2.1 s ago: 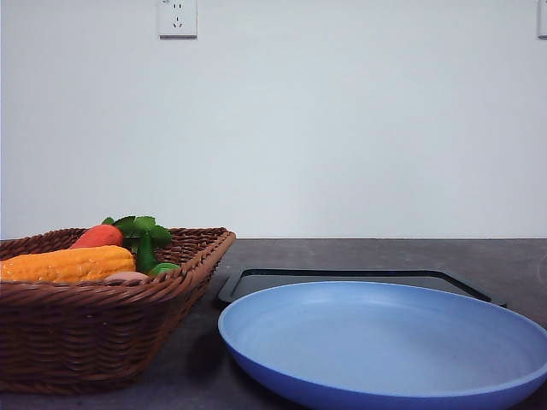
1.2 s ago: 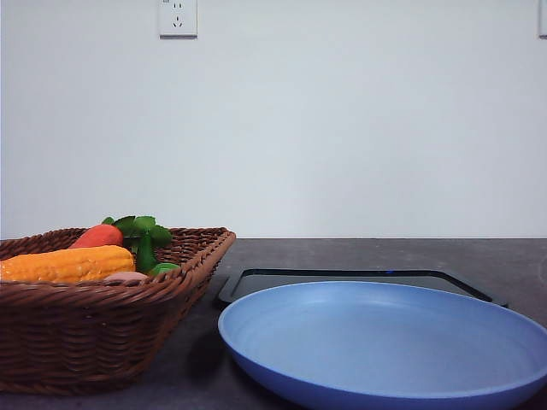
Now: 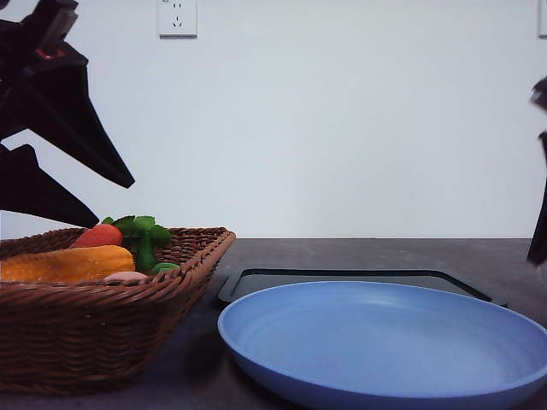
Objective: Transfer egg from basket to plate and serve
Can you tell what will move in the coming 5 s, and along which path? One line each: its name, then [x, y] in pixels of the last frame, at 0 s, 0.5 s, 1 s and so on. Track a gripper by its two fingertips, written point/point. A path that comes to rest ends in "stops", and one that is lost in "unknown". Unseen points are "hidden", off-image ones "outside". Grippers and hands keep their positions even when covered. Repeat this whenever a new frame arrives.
blue plate: [385, 346] [385, 346] [392, 325] [413, 287] [423, 261] [424, 263] [423, 263] [419, 262] [414, 266] [415, 278] [388, 267]
brown egg: [125, 298] [125, 298] [125, 298] [125, 298] [120, 298] [104, 297] [145, 240] [279, 165] [343, 234] [350, 259] [416, 259]
left gripper: [132, 184]/[96, 224] [135, 180]/[98, 221] [147, 181]/[102, 228] [159, 206]/[101, 254] [148, 271]/[84, 294] [134, 305]/[74, 309] [178, 243]/[124, 257] [319, 159]/[262, 181] [384, 198]/[324, 208] [377, 106]/[318, 134] outside
right gripper: [532, 262]/[545, 282] [483, 323]/[510, 342] [502, 312]/[512, 325] [522, 274]/[532, 286] [532, 251]/[541, 264] [534, 253]/[544, 266] [534, 253]/[543, 266] [535, 254]/[544, 267] [538, 260]/[545, 272] [535, 269]/[545, 280] [477, 265]/[484, 272]

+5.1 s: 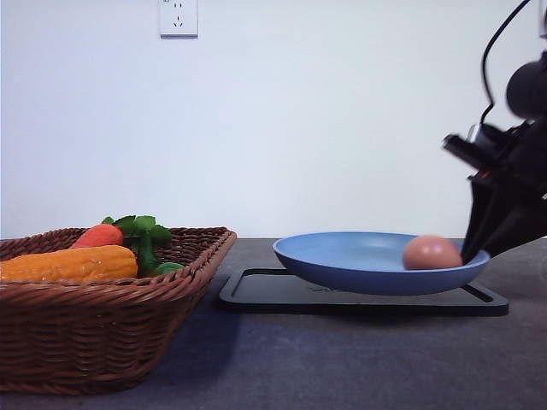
blue plate: [381, 263] [369, 274] stops
brown egg: [432, 258] [413, 268] [418, 266] [426, 267] stops
right gripper: [462, 264]/[469, 270] [442, 273]/[453, 283] [441, 243]/[463, 260] [464, 175]/[489, 192] [491, 113]/[537, 139] [505, 91]/[545, 119] [515, 79]/[545, 108] stops

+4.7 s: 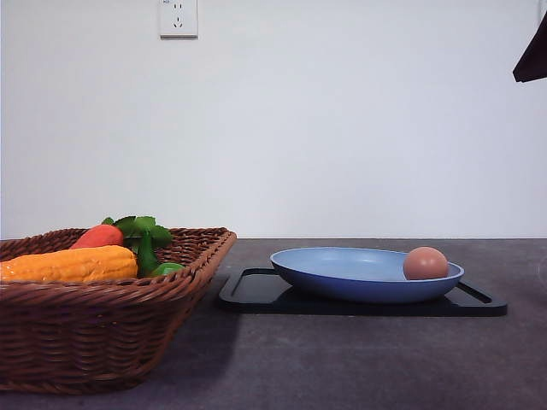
right gripper: [516, 79]/[545, 107] [516, 79]/[545, 107] [539, 57]/[545, 85] outside outside outside outside outside outside outside outside

